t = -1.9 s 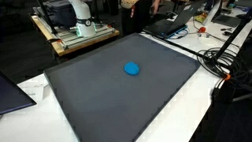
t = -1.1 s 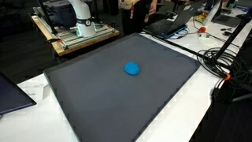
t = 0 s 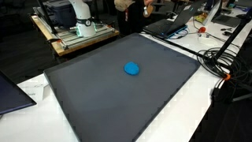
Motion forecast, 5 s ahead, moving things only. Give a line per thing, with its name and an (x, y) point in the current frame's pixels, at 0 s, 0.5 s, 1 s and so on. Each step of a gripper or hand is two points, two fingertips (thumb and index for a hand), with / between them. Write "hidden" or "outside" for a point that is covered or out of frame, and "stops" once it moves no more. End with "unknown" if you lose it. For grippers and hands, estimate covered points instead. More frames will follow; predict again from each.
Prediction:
wooden hand roller: (148, 9) (143, 6) (143, 5) (143, 5) (141, 7) (129, 11) (131, 15) (134, 19) (137, 23) (142, 40) (145, 46)
human hand on the right: (144, 3)/(146, 6) (140, 1)/(143, 2) outside outside (153, 9)/(152, 13) (152, 7)/(153, 12) (152, 7)/(153, 11) (152, 7)/(153, 11) (152, 7)/(153, 11) outside outside
gripper: outside outside outside outside outside outside outside outside outside (141, 16)/(150, 17) (148, 26)/(156, 28)

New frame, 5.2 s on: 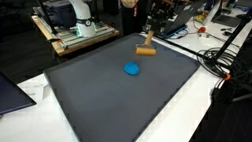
wooden hand roller: (146, 48) (144, 43) (145, 46) (148, 48) (152, 49) (156, 50) (159, 51) (161, 52) (155, 50) (146, 49) (137, 47)
gripper: (149, 26)/(157, 28) (151, 21)/(157, 24) (154, 26)/(158, 29) (157, 30)/(160, 34) (165, 28)/(166, 33) (167, 32)/(169, 37) (168, 35)/(169, 39) (171, 31)/(174, 34) (159, 29)/(164, 30) (142, 24)/(148, 24) (140, 25)/(146, 25)

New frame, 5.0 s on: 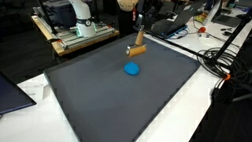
wooden hand roller: (137, 47) (140, 52) (142, 54) (141, 55) (138, 55) (135, 57) (132, 60) (129, 63) (127, 66) (125, 69) (123, 71)
gripper: (140, 25)/(146, 25) (141, 30)/(148, 30) (137, 36)/(145, 33) (132, 40)/(141, 35) (124, 44)/(133, 38) (119, 48)/(127, 42) (113, 53)/(122, 48) (110, 55)/(119, 52) (109, 55)/(117, 54) (109, 56)/(117, 55) (105, 61)/(113, 61)

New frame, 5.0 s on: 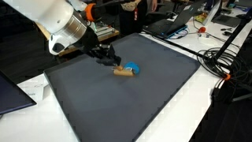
wooden hand roller: (123, 71) (121, 70) (120, 71) (123, 75) (124, 78) (124, 79) (125, 76) (126, 68) (128, 58) (128, 52) (130, 52)
gripper: (105, 61)/(113, 61) (100, 61)/(107, 63) (99, 66)/(106, 69) (103, 70)/(109, 74) (105, 73)/(112, 78) (103, 73)/(110, 78) (109, 63)/(118, 67) (117, 53)/(126, 56) (121, 41)/(130, 43) (121, 35)/(130, 36) (124, 34)/(132, 36)

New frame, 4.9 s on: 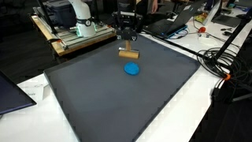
wooden hand roller: (129, 52) (132, 54) (133, 58) (133, 63) (133, 63) (133, 64) (132, 65) (132, 65) stops
human hand on the right: (152, 8)/(152, 13) (152, 7)/(153, 12) (153, 7)/(153, 12) (153, 7)/(153, 11) outside (152, 3)/(154, 7) (152, 4)/(154, 8) stops
gripper: (122, 35)/(131, 36) (127, 35)/(135, 37) (129, 42)/(137, 45) (130, 47)/(137, 50) (130, 49)/(137, 52) (128, 50)/(136, 54) (127, 51)/(135, 55) (127, 51)/(134, 55) (127, 52)/(133, 56) stops

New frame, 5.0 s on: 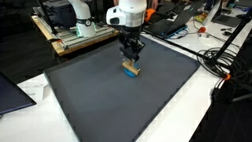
wooden hand roller: (131, 67) (131, 67) (130, 68) (129, 69) (129, 69) (125, 73) (113, 82) (105, 86) (101, 74) (105, 59) (120, 47)
human hand on the right: (152, 5)/(154, 9) (152, 5)/(153, 10) (152, 5)/(152, 10) (152, 5)/(153, 10) (152, 5)/(153, 10) (151, 4)/(152, 9) (150, 4)/(150, 9) (149, 4)/(149, 9) (145, 3)/(146, 8) (143, 4)/(143, 9) (145, 5)/(145, 10)
gripper: (126, 52)/(132, 57) (125, 53)/(132, 58) (125, 53)/(131, 58) (125, 53)/(131, 59) (124, 54)/(130, 59) (122, 55)/(128, 61) (110, 63)/(115, 69) (106, 65)/(111, 71) (104, 55)/(109, 60) (106, 33)/(114, 37) (116, 20)/(126, 22)

